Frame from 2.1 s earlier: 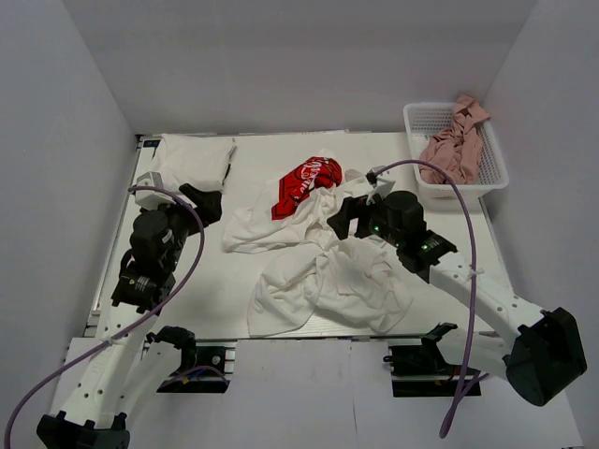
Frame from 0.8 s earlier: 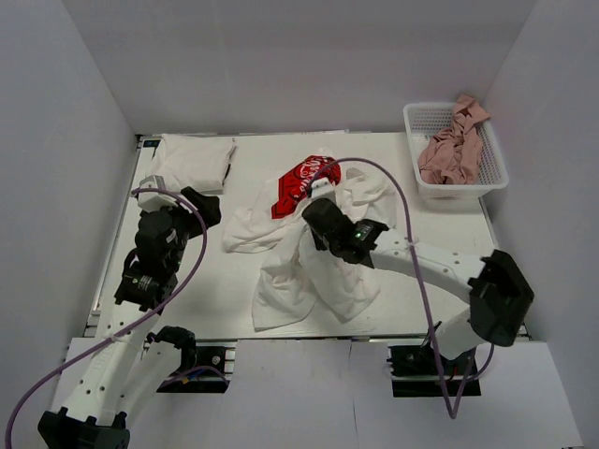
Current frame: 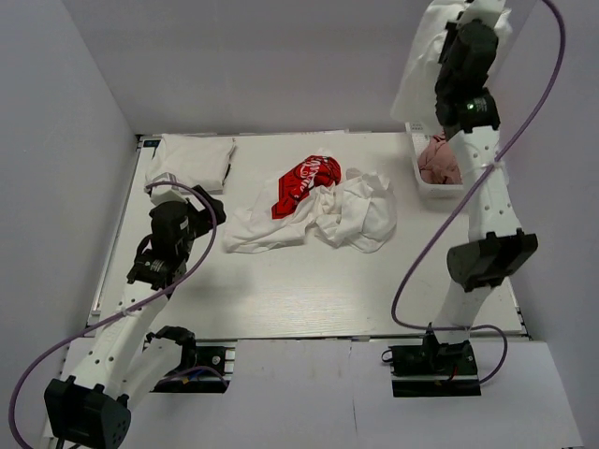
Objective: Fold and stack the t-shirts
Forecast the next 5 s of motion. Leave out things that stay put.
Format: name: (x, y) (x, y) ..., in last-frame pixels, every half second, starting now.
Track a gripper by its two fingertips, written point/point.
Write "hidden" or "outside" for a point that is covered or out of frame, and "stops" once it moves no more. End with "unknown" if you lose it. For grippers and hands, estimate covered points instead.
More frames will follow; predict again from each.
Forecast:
plain white t-shirt: (442, 64) (447, 141) (451, 149) stops
plain white t-shirt: (355, 211) (355, 211) (355, 211) (351, 212) (370, 179) (426, 144) (478, 125) (461, 150) stops
white t-shirt with red Coca-Cola print: (284, 206) (284, 206) (284, 206) (283, 205) (282, 205) (283, 206) (283, 206) (283, 205) (285, 204) (294, 187) (314, 155)
robot's left gripper: (192, 215)/(220, 202) (198, 214)/(226, 203) (205, 214)/(233, 204) (202, 214)/(230, 204) (203, 217)/(231, 207) (208, 220)/(236, 210) (213, 225)/(241, 216) (215, 248)/(241, 236) (233, 242)/(233, 242) (223, 184)/(223, 184) (185, 145)/(185, 145)
robot's right gripper: (463, 35)/(466, 35) (456, 96)/(487, 99) (382, 134)/(409, 132) (352, 210)/(372, 210) (379, 143)/(383, 143) (496, 10)/(500, 11) (460, 103)/(490, 108) (365, 117)/(392, 111) (312, 179)/(327, 173) (336, 151)/(336, 151) (400, 117)/(400, 117)

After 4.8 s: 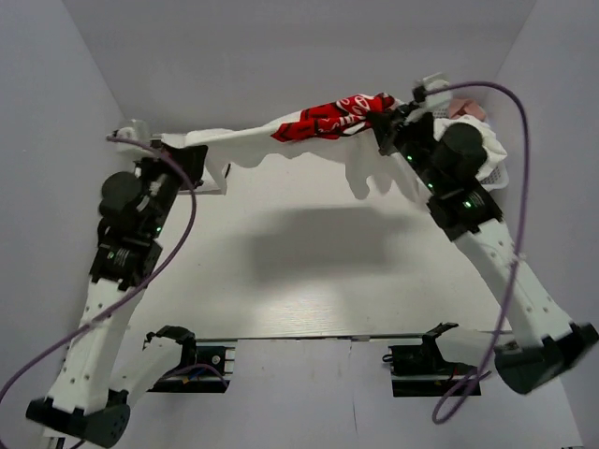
white t-shirt with red Coca-Cola print: (314, 145) (315, 168) (317, 192) (318, 211) (318, 211) (314, 205) (308, 195) (294, 204) (277, 242) (298, 254) (298, 254)
robot's left gripper: (203, 144)/(203, 144) (202, 144)/(202, 144) (209, 221)/(236, 209) (208, 235)/(233, 222) (224, 229)/(224, 229) (218, 186)/(218, 186) (160, 136)/(160, 136) (65, 104)/(65, 104) (195, 123)/(195, 123) (207, 183)/(233, 170) (232, 239)/(255, 227)
robot's right gripper: (370, 111)/(370, 111) (378, 111)/(378, 111) (339, 184)/(363, 179) (318, 210)/(342, 200) (328, 227)/(337, 223) (360, 189)/(360, 189) (443, 158)/(443, 158) (510, 144)/(510, 144) (405, 206)/(405, 206) (379, 216)/(408, 218) (347, 227)/(373, 217)

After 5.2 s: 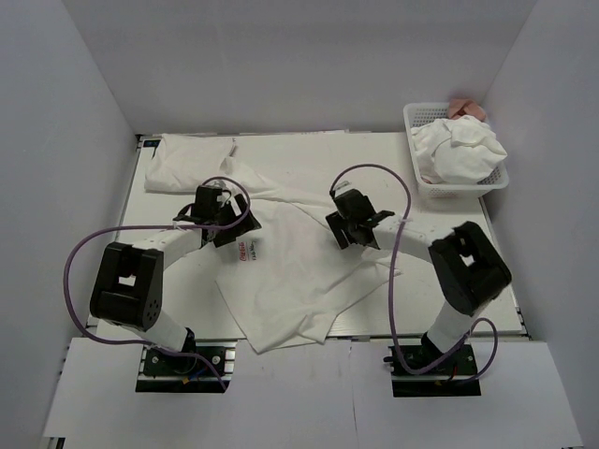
white t-shirt with red Coca-Cola print: (298, 254) (303, 247) (305, 242) (307, 234) (307, 234) (304, 217) (313, 206) stops
robot's left gripper: (236, 237)/(259, 226) (227, 237)/(251, 224) (223, 229)/(248, 217) (215, 231)/(241, 220) (222, 220)/(247, 210) (229, 185)/(254, 176) (237, 164)/(261, 158) (241, 170)/(268, 164) (253, 293)/(277, 290) (258, 283)/(284, 285) (268, 278)/(268, 278)
robot's right gripper: (346, 237)/(368, 225) (362, 199)/(366, 198) (364, 183)/(364, 183) (381, 135)/(407, 141) (348, 190)/(373, 188) (357, 229)/(382, 231) (414, 236)/(441, 249) (407, 237)/(433, 252) (410, 238)/(435, 255) (415, 240)/(440, 258) (418, 245)/(443, 263)

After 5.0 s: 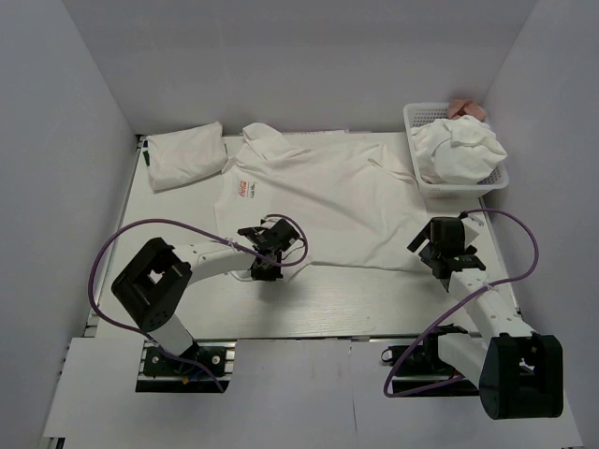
white t-shirt with red Coca-Cola print: (316, 206) (320, 203) (324, 199) (328, 195) (325, 202) (302, 234) (305, 247) (316, 250) stops
robot's left gripper: (268, 278)/(268, 278) (254, 258)/(254, 258) (244, 230)/(244, 230) (233, 179)/(233, 179) (124, 106)/(124, 106) (39, 63)/(39, 63) (243, 93)/(243, 93) (233, 147)/(259, 147) (228, 171)/(256, 165) (228, 200)/(254, 193) (226, 211)/(252, 204)
robot's right gripper: (418, 245)/(443, 263) (424, 252)/(448, 271) (421, 259)/(425, 262) (451, 200)/(451, 200) (516, 151)/(516, 151) (547, 160)/(547, 160) (418, 185)/(418, 185) (370, 180)/(394, 185) (366, 204)/(391, 207) (364, 201)/(389, 207) (359, 149)/(382, 156)

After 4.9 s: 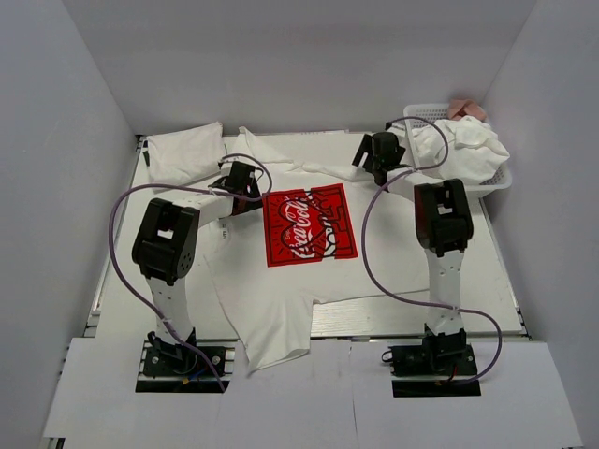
white t-shirt with red Coca-Cola print: (314, 247) (314, 247) (314, 247) (314, 247) (315, 246) (315, 243) (315, 242) (308, 235) (301, 228) (300, 227) (305, 231)
robot's left gripper: (226, 211)/(252, 204) (227, 211)/(253, 203) (223, 204)/(250, 194) (225, 218)/(252, 208) (225, 220)/(251, 210) (223, 223)/(249, 215) (221, 218)/(247, 210) (218, 202)/(243, 193) (207, 182)/(231, 171) (205, 190)/(230, 181) (168, 164)/(192, 150)
robot's right gripper: (360, 158)/(383, 166) (357, 143)/(382, 145) (351, 195)/(376, 201) (339, 177)/(364, 185) (344, 177)/(367, 185) (348, 148)/(369, 158) (354, 136)/(377, 144) (362, 205)/(386, 213) (359, 208)/(382, 216) (358, 207)/(382, 216) (366, 210)/(390, 219)

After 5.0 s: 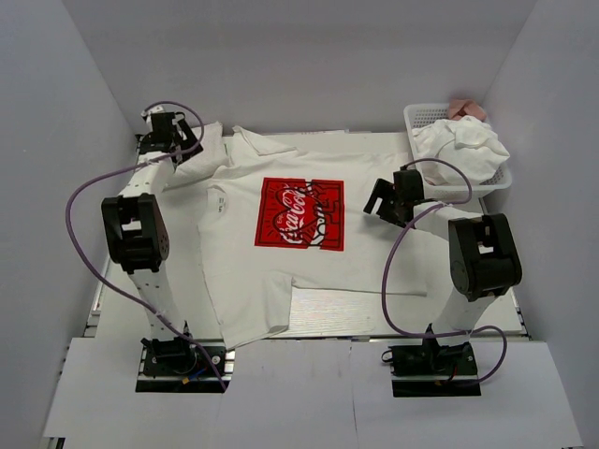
white t-shirt with red Coca-Cola print: (305, 231) (308, 232) (309, 232) (309, 232) (309, 232) (309, 232) (310, 227) (307, 210) stops
folded white t-shirt: (186, 157) (184, 155) (171, 154) (165, 153) stops
robot's left gripper: (170, 163)/(194, 150) (158, 172)/(179, 158) (135, 167)/(156, 154) (136, 153)/(160, 140) (197, 200)/(217, 185) (219, 204)/(239, 190) (232, 191)/(253, 179) (228, 172)/(249, 160) (228, 226)/(252, 212) (219, 310)/(246, 294) (243, 314)/(243, 314)
robot's right gripper: (366, 210)/(390, 219) (369, 212)/(393, 221) (373, 214)/(398, 221) (377, 199)/(403, 204) (387, 228)/(412, 239) (380, 212)/(406, 220) (369, 196)/(393, 202) (363, 181)/(387, 186) (368, 196)/(393, 201) (369, 206)/(393, 211) (377, 209)/(401, 218)

